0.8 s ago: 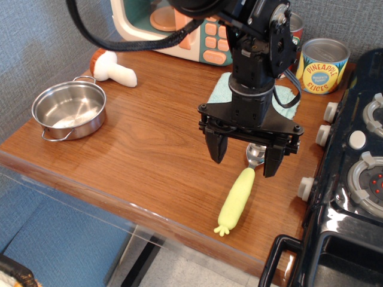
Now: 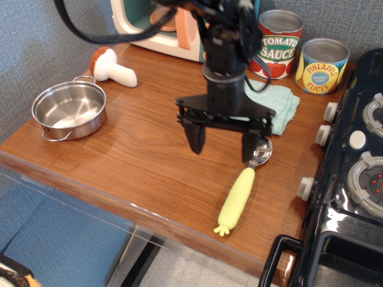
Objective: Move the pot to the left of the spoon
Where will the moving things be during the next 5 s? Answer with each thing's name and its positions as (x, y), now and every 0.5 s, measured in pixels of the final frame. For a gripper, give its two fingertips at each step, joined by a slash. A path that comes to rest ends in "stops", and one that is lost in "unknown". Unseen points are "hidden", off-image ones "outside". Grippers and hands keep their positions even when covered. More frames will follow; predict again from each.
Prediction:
steel pot with two handles: (70, 110) (70, 110) (70, 110) (71, 110) (71, 110) (79, 113) (117, 128) (154, 143) (160, 153) (160, 157) (160, 157)
black robot gripper: (197, 152)/(247, 161) (145, 121)/(189, 123) (112, 104)/(149, 103) (108, 109)/(137, 109) (104, 113)/(124, 115) (108, 120)/(121, 124) (146, 139)/(158, 143) (184, 159)/(195, 162) (186, 165)/(204, 169) (180, 154)/(215, 160) (177, 142)/(226, 149)

